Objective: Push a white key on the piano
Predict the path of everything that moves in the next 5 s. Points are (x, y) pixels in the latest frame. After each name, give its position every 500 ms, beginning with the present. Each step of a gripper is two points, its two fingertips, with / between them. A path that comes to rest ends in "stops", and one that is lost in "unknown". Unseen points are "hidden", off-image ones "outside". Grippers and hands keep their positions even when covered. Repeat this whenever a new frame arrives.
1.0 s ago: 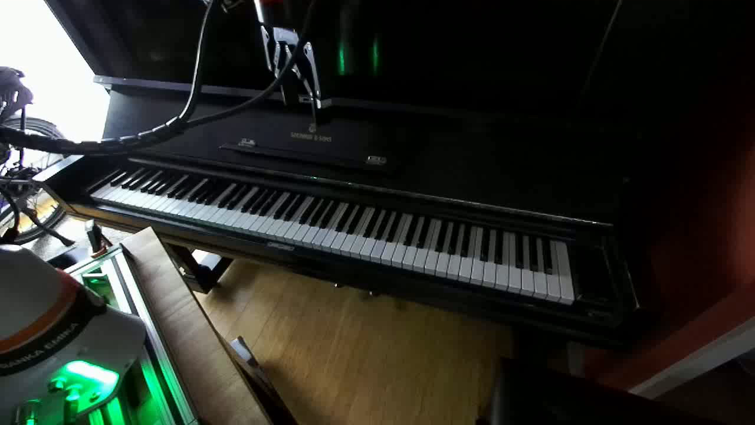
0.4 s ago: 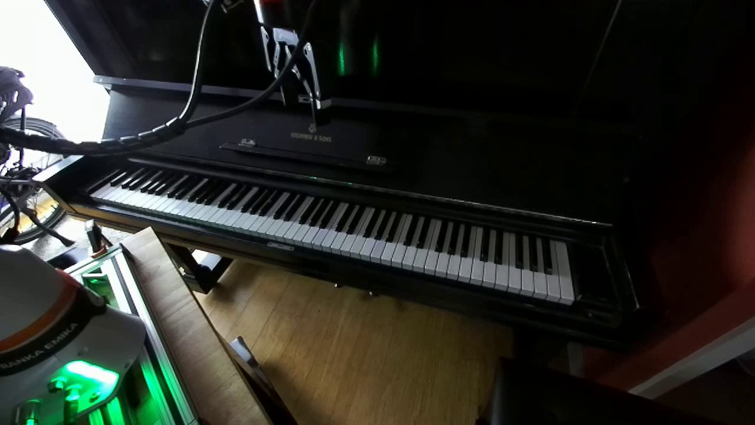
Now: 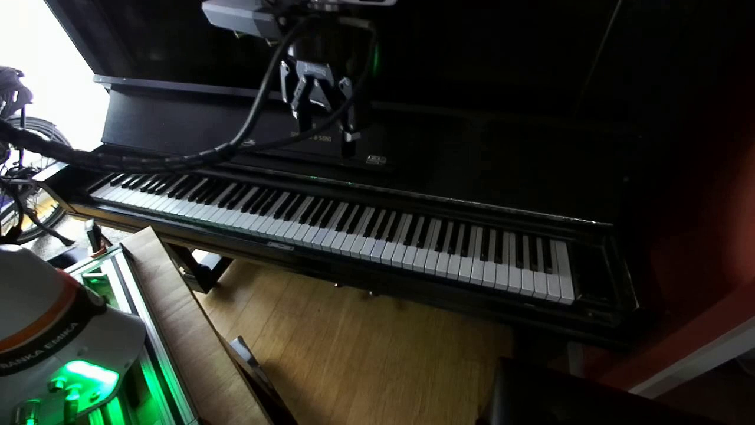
gripper: (348, 157)/(309, 139) (409, 199)/(361, 183) (414, 199)/(365, 184) (423, 211)/(373, 195) (486, 244)/(433, 234) (495, 249)/(443, 238) (504, 253)/(453, 241) (490, 260)/(468, 254) (480, 265)/(480, 265) (485, 274)/(484, 273) (492, 276)/(491, 276)

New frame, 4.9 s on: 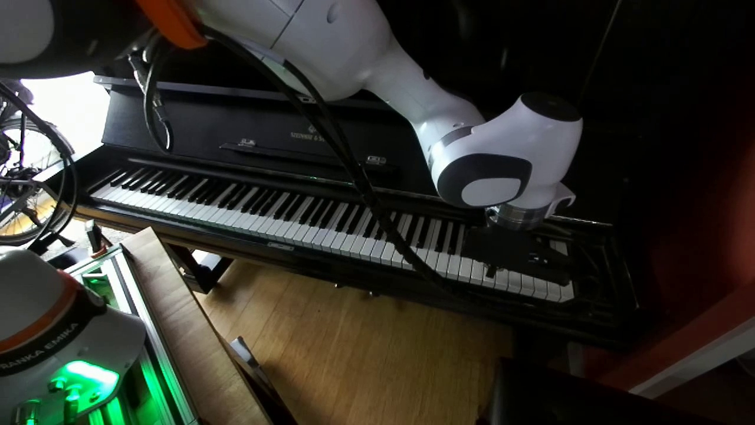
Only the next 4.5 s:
gripper: (491, 276)/(490, 276) (492, 276)/(491, 276) (490, 276)/(489, 276) (488, 278)/(488, 278) (489, 278)/(489, 278) (497, 271)/(496, 271) (510, 260)/(491, 255) (527, 243)/(479, 234) (528, 228)/(474, 221) (526, 216)/(469, 210)

